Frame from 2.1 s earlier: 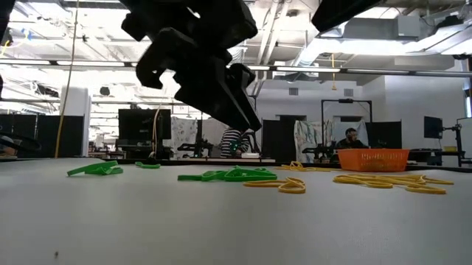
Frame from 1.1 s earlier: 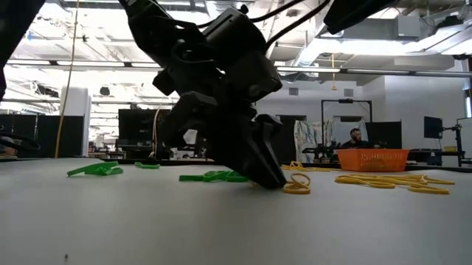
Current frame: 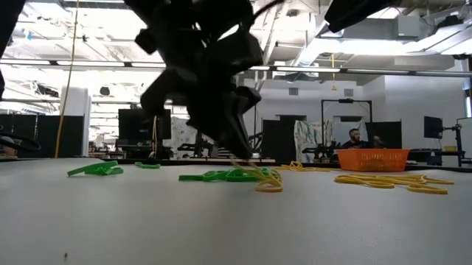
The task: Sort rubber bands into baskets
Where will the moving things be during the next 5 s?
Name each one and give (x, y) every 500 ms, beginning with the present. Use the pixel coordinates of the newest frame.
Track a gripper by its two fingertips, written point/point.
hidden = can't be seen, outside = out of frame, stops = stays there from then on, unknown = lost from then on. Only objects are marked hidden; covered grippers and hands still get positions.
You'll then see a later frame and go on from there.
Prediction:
yellow rubber band: (260, 176) (203, 118) (89, 52) hidden hidden hidden hidden hidden hidden hidden hidden
robot's left gripper: (247, 156)/(247, 156) (195, 57)/(195, 57) outside outside outside outside outside outside outside outside outside
robot's right gripper: (324, 24)/(329, 33) (322, 27)/(326, 34) (316, 33)/(321, 39) (315, 34)/(320, 39) (316, 35)/(320, 40) (313, 38)/(317, 42) stops

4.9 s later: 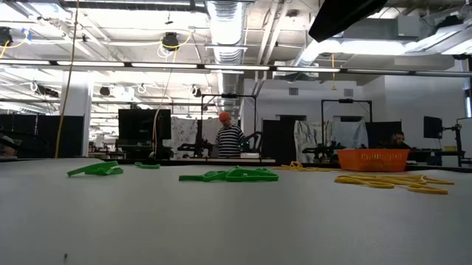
yellow rubber band: (293, 167) (293, 167) (293, 167) (293, 167) (293, 167) (293, 167) (293, 165) (293, 160) (286, 152) (280, 141) (270, 125)
robot's left gripper: outside (105, 1)/(81, 6) (202, 96)/(195, 109) (227, 124)/(225, 132) (232, 129)/(231, 133) (232, 129)/(230, 134) (225, 137)/(221, 143) (206, 149)/(194, 157) (223, 134)/(219, 143) (256, 97)/(259, 97) (263, 86)/(267, 80)
robot's right gripper: (309, 39)/(315, 42) (294, 110)/(301, 107) (291, 140)/(300, 137) (291, 145)/(300, 145) (297, 173)/(306, 174) (302, 177)/(302, 177) (299, 167)/(299, 167) (300, 148)/(300, 148) (295, 137)/(295, 137) (286, 101)/(286, 101) (275, 78)/(275, 78)

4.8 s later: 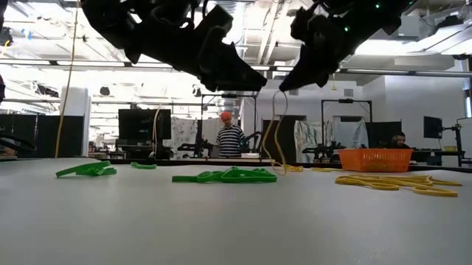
yellow rubber band: (276, 132) (262, 114) (260, 108) (241, 97) hidden hidden hidden hidden hidden hidden hidden
robot's left gripper: (261, 87)/(266, 83) (265, 84)/(268, 75) (265, 82)/(265, 81) (256, 60)/(256, 60) outside outside outside outside outside outside outside
robot's right gripper: (281, 89)/(281, 89) (267, 58)/(267, 59) (270, 50)/(270, 50) (293, 55)/(291, 61) (322, 64)/(317, 80) (330, 58)/(323, 75) (341, 50)/(331, 69) (344, 47)/(334, 67) (344, 48)/(334, 68) (344, 48)/(334, 68) (347, 53)/(337, 72)

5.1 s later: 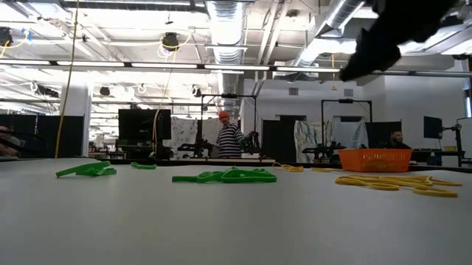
yellow rubber band: (401, 185) (401, 185) (385, 176) (358, 161) (317, 128) (331, 163) (344, 183) (345, 185) (344, 185) (341, 180) (332, 167)
yellow rubber band: (374, 183) (374, 183) (361, 164) (340, 134) (314, 81) (351, 147) (385, 184) (391, 188) stops
robot's left gripper: outside outside outside outside (167, 12)/(164, 14) (177, 37)/(176, 46) (176, 38)/(175, 47) stops
robot's right gripper: (352, 64)/(343, 81) (375, 151)/(372, 152) (349, 196)/(353, 193) (339, 155)/(339, 155) (301, 46)/(301, 46) (351, 132)/(350, 133) (364, 137)/(363, 138) (316, 168)/(319, 163) (321, 186)/(324, 183) (326, 180)/(326, 180) (321, 146)/(321, 146)

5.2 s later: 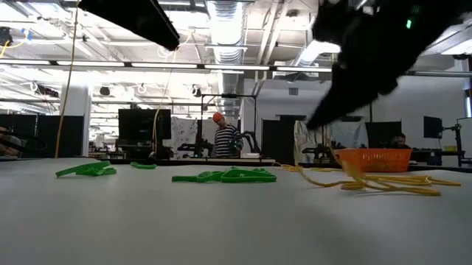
yellow rubber band: (328, 161) (262, 94) (267, 93) (273, 91) (258, 91) (232, 92) hidden hidden hidden hidden hidden
yellow rubber band: (387, 187) (364, 188) stops
robot's left gripper: (178, 39)/(178, 47) (226, 68)/(227, 72) (273, 56)/(271, 34) (278, 48)/(280, 41) (271, 56)/(271, 56) (206, 8)/(206, 8) outside outside outside outside outside
robot's right gripper: (306, 128)/(306, 128) (284, 17)/(284, 17) (284, 2)/(284, 2) (284, 2)/(284, 2) (290, 2)/(290, 2) (312, 27)/(308, 38) (310, 33)/(306, 46) (308, 35)/(305, 47) (308, 35)/(305, 47) (318, 50)/(316, 60) (367, 141)/(366, 139)

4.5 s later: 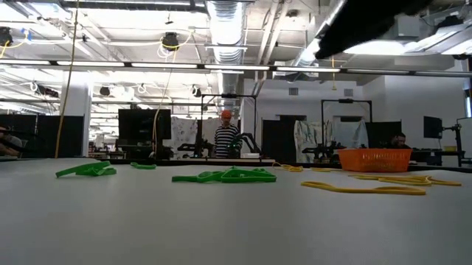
yellow rubber band: (364, 188) (364, 188) (364, 188) (361, 182) (345, 148) (328, 114) (306, 76) (286, 49) (281, 51) (260, 56) (160, 41)
robot's left gripper: outside outside outside (130, 4)/outside (167, 60)/(153, 62) (193, 55)/(188, 54) (230, 16)/(223, 1) (266, 37)/(262, 25) (272, 38)/(270, 34) (268, 35)/(268, 35) (170, 23)/(170, 23)
robot's right gripper: (318, 50)/(316, 60) (367, 141)/(366, 139) (368, 164)/(360, 162) (374, 190)/(363, 184) (362, 204)/(362, 204) (333, 125)/(333, 125) (301, 40)/(301, 40) (278, 17)/(278, 17) (279, 18)/(279, 18) (286, 34)/(282, 37) (290, 36)/(277, 50)

